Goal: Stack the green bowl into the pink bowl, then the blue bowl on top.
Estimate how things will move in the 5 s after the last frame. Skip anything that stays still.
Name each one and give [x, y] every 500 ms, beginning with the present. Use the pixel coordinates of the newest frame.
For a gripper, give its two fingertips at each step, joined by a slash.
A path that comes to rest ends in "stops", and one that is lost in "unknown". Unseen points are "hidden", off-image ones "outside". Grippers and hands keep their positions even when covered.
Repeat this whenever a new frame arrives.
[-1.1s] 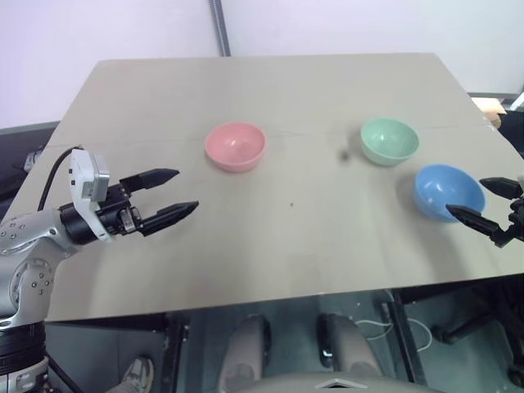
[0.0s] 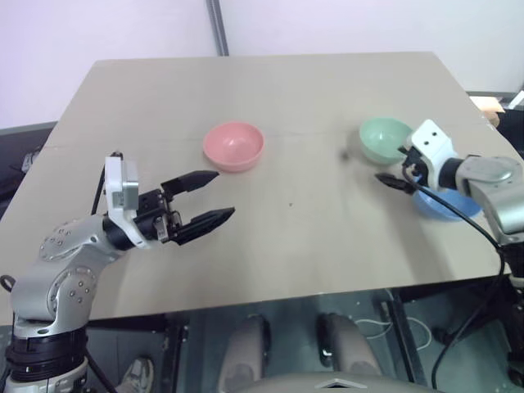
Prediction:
pink bowl: [236, 147] [236, 147] [241, 145] [268, 148] [293, 190] [278, 197] stops
green bowl: [390, 142] [390, 142] [390, 142] [390, 142] [390, 142] [386, 140] [388, 137] [352, 154] [287, 185] [281, 195] [281, 195]
left gripper: [219, 174]/[236, 209] [188, 149]/[218, 176] [236, 137]/[241, 173] [258, 159]/[258, 171] [289, 196]/[278, 227] [247, 173]/[253, 207] [207, 156]/[226, 187] [194, 154]/[214, 185] [183, 156]/[201, 187] [199, 156]/[215, 188] [219, 159]/[224, 198]
right gripper: [398, 148]/[374, 174] [347, 141]/[332, 175] [360, 142]/[343, 178] [380, 145]/[358, 179] [388, 147]/[363, 179] [390, 143]/[368, 171] [380, 143]/[366, 158] [338, 161]/[330, 173] [275, 183]/[269, 201] [359, 156]/[340, 190] [433, 195]/[414, 205]

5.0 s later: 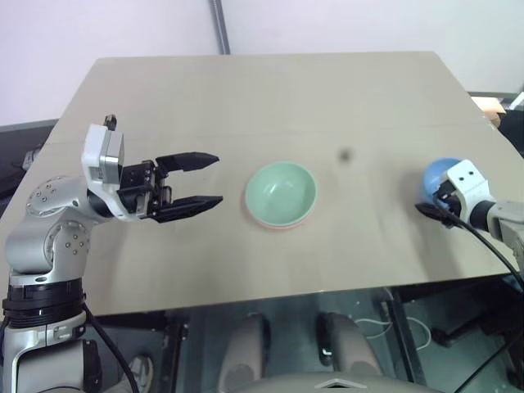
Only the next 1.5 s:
blue bowl: [452, 186] [368, 156] [288, 181] [284, 189]
left gripper: [219, 159]/[224, 198] [212, 164]/[220, 200] [204, 168]/[216, 199] [193, 168]/[214, 194]
right gripper: [433, 195]/[414, 205] [368, 171]/[347, 182] [294, 184]/[284, 206] [341, 177]/[333, 203]

